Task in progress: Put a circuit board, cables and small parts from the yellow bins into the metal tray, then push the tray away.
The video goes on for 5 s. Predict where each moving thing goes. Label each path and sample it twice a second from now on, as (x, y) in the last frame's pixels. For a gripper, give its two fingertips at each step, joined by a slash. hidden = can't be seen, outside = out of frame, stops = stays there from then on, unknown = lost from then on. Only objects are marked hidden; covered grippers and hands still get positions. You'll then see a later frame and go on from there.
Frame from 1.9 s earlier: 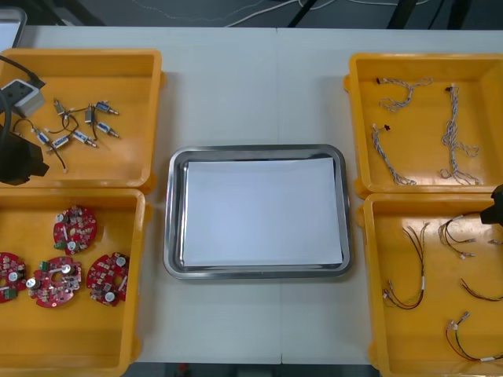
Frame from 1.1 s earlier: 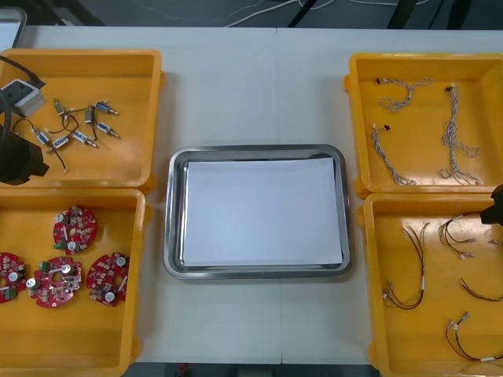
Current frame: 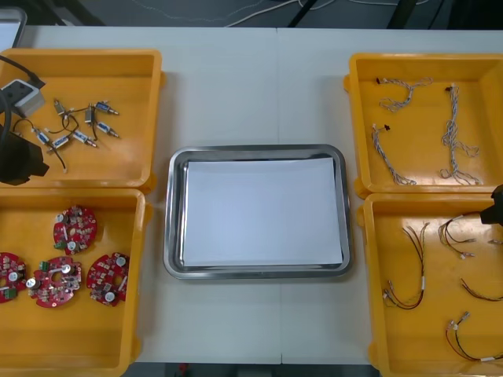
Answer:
robot's left gripper: (44, 170)/(21, 158) (44, 170)/(21, 158) (44, 170)/(21, 158) (44, 170)/(21, 158) (45, 170)/(21, 158) (45, 170)/(20, 158) (49, 169)/(25, 156) (23, 188)/outside outside outside outside
robot's right gripper: (483, 220)/outside (483, 220)/outside (483, 220)/outside (483, 220)/outside (483, 220)/outside (476, 234)/outside (473, 260)/(501, 261) (473, 284)/(501, 285) (458, 300)/(487, 304) (444, 309)/(473, 315) (447, 312)/(475, 319)

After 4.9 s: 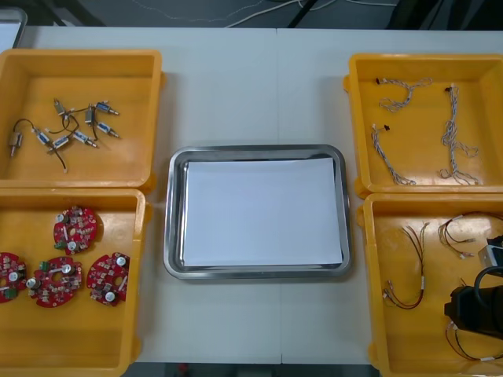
multicoloured cable with white connectors: (479, 345) (481, 344) (483, 344) (482, 333) (478, 314) (472, 301) (464, 299) (455, 297) stops
robot's left gripper: outside outside outside (2, 276)/outside (32, 263)/(3, 265) (45, 259)/(17, 261) (52, 261)/(25, 262) (54, 262)/(26, 263) (56, 263)/(29, 264) (57, 265)/(34, 266) (49, 265)/(40, 265)
robot's right gripper: (447, 311)/(475, 318) (443, 318)/(470, 325) (438, 320)/(459, 325) (448, 321)/(450, 321) (442, 288)/(444, 288) (442, 275)/(444, 275) (422, 274)/(425, 275) (411, 277)/(418, 279) (409, 269)/(435, 277) (439, 267)/(467, 266) (464, 273)/(485, 257)

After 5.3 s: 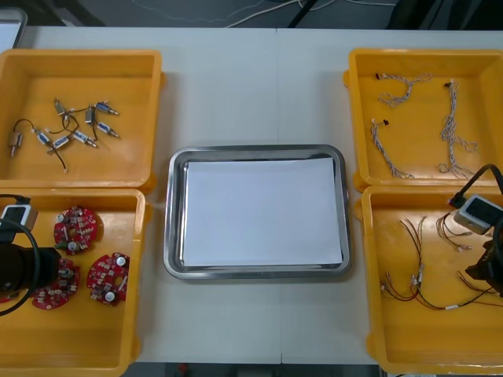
red round circuit board: (54, 284) (54, 291) (40, 286) (36, 267) (53, 236) (91, 221) (133, 220) (166, 225) (190, 226) (202, 230) (206, 238)
multicoloured cable with white connectors: (454, 296) (454, 296) (454, 296) (454, 296) (454, 296) (454, 295) (454, 292) (456, 291) (465, 289) (466, 274) (453, 256)
robot's left gripper: (48, 265)/(44, 265) (48, 271)/(44, 271) (33, 266)/(28, 266) (33, 249)/(28, 249) (43, 211)/(38, 210) (85, 200)/(81, 200) (130, 197)/(126, 197) (160, 206)/(156, 206) (187, 202)/(183, 202) (204, 207)/(200, 206) (202, 220)/(198, 219)
robot's right gripper: (469, 273)/(484, 251) (475, 292)/(483, 265) (467, 296)/(470, 268) (458, 314)/(461, 286) (451, 318)/(453, 291) (449, 318)/(451, 293) (450, 306)/(450, 305) (451, 308)/(451, 307) (473, 302)/(473, 302) (466, 286)/(466, 285) (449, 257)/(449, 257)

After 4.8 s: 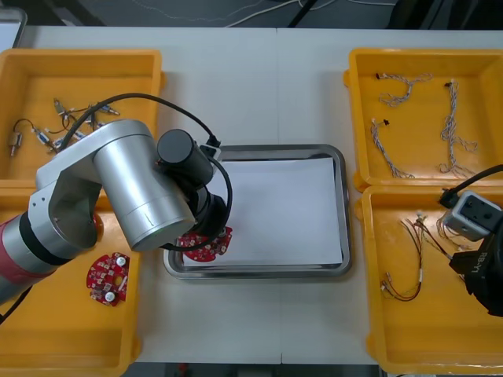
multicoloured cable with white connectors: (457, 260) (449, 250) (444, 243) (442, 231) (438, 227) (430, 225) (391, 230) (358, 234) hidden hidden hidden
robot's left gripper: (203, 216)/(200, 215) (205, 218)/(202, 217) (204, 221)/(200, 220) (206, 220)/(196, 216) (214, 220)/(190, 213) (208, 204)/(182, 200) (189, 175)/(162, 175) (147, 151)/(118, 153) (88, 111)/(58, 119) (37, 114)/(7, 113) (12, 102)/outside
robot's right gripper: (452, 264)/(452, 264) (440, 248)/(440, 248) (435, 236)/(435, 236) (433, 224)/(434, 223) (428, 219)/(428, 219) (427, 219)/(428, 218) (384, 222)/(384, 222) (341, 238)/(341, 237) (298, 244)/(298, 243) (280, 245)/(280, 244) (278, 242)/(278, 241)

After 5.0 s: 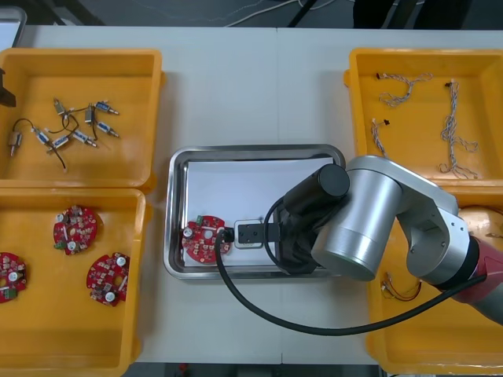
robot's left gripper: (12, 102)/outside (9, 102)/outside (5, 94)/outside outside (11, 109)/outside (11, 95)/outside (24, 101)/(1, 116) (34, 103)/(12, 117) (35, 108)/(13, 121) (34, 111)/(12, 123) (31, 110)/(8, 122)
robot's right gripper: (278, 242)/(278, 241) (278, 255)/(277, 241) (284, 265)/(281, 239) (296, 249)/(301, 221) (318, 215)/(337, 195) (359, 187)/(384, 179) (399, 168)/(427, 166) (409, 173)/(436, 168) (414, 172)/(440, 168) (416, 172)/(442, 167) (411, 156)/(436, 152)

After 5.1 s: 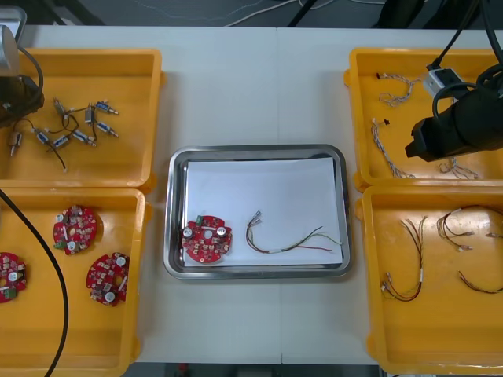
small metal solenoid with wire: (16, 139) (16, 139) (16, 139) (19, 137) (23, 135) (25, 139) (28, 145) (30, 150) (34, 156) (36, 158) (38, 159)
robot's left gripper: (31, 110)/(8, 122) (35, 106)/(14, 119) (37, 115)/(21, 125) (29, 120)/(29, 120) (35, 120)/(35, 121) (41, 118)/(40, 118) (38, 122)/(38, 122) (39, 138)/(39, 139) (49, 148)/(48, 148) (60, 142)/(39, 155) (51, 143)/(24, 147)
robot's right gripper: (408, 154)/(432, 149) (396, 154)/(419, 149) (392, 162)/(414, 157) (391, 162)/(413, 157) (403, 157)/(426, 152) (416, 161)/(439, 158) (403, 164)/(426, 161) (386, 168)/(408, 163) (382, 169)/(403, 164) (379, 167)/(401, 161) (379, 165)/(400, 159)

